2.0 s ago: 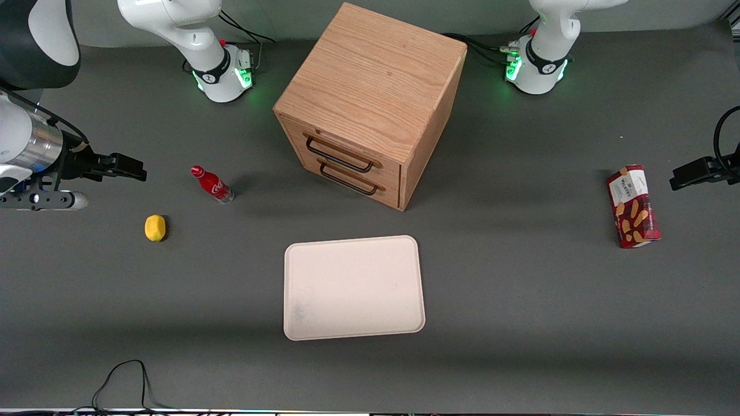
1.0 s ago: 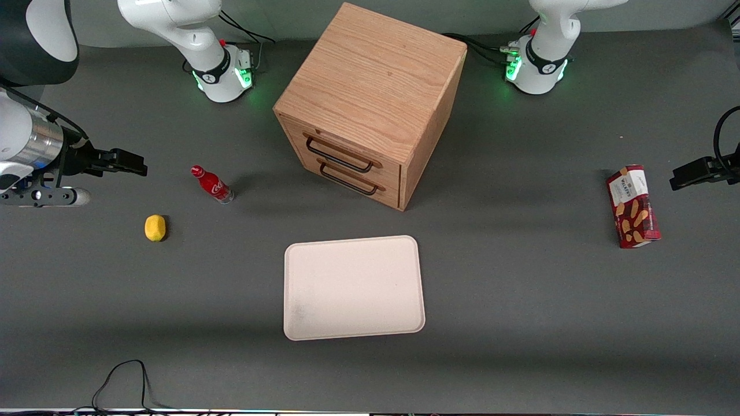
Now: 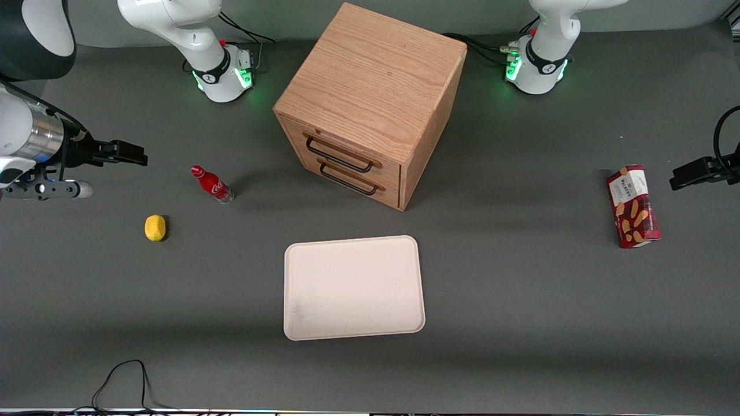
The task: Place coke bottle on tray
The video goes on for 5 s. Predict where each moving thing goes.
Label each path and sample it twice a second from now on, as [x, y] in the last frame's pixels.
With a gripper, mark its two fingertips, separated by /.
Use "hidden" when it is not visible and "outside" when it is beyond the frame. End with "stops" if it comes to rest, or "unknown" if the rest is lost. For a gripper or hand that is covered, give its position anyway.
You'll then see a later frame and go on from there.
gripper: [105, 162]/[145, 161] [110, 126]/[148, 124] [122, 108]/[159, 106] [136, 120]/[171, 118] [155, 140]/[188, 138] [170, 161]/[202, 159] [180, 168]/[211, 165] [187, 172]/[218, 167] [187, 173]/[218, 167] [188, 173]/[217, 167] [197, 173]/[208, 171]

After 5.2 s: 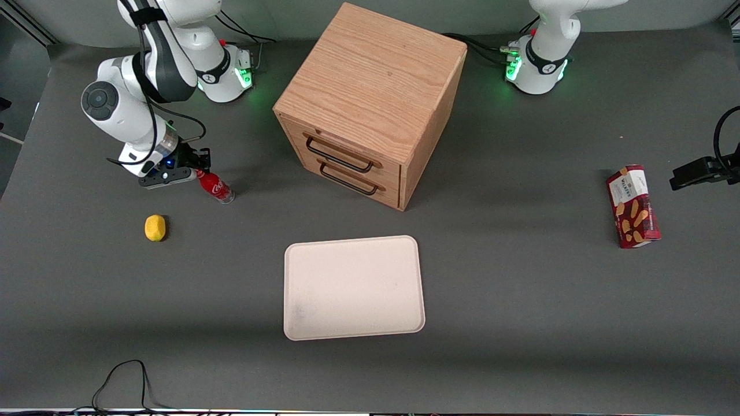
red coke bottle: [214, 186] [214, 186] [193, 179] [169, 172] [143, 176] [177, 214] [230, 253] [271, 288] [291, 308] [295, 311] [298, 314]
gripper: [197, 173]/[207, 171] [197, 173]/[207, 171] [192, 172]/[203, 170] [149, 160]/[161, 158] [114, 162]/[128, 160] [139, 203]/[154, 202] [214, 245]/[227, 245] [256, 276]/[268, 277] [275, 294]/[287, 296] [282, 298]/[293, 300] [272, 298]/[300, 302]

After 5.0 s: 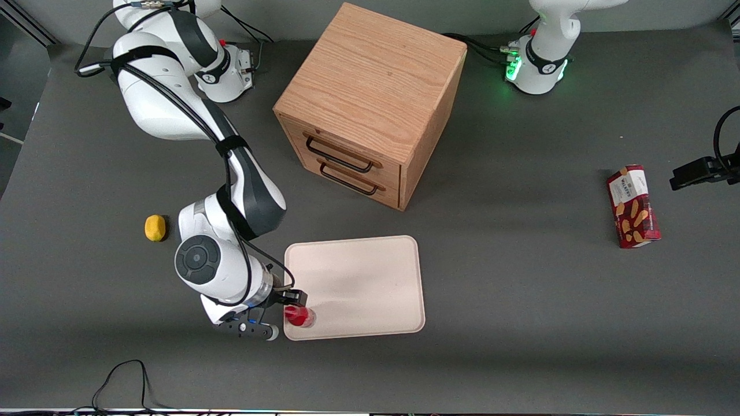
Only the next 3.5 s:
gripper: [273, 298]/[299, 302] [267, 297]/[301, 303] [231, 275]/[267, 282] [169, 235]/[207, 238] [139, 189]/[177, 190] [116, 162]/[155, 161] [96, 155]/[135, 155] [85, 144]/[125, 143]

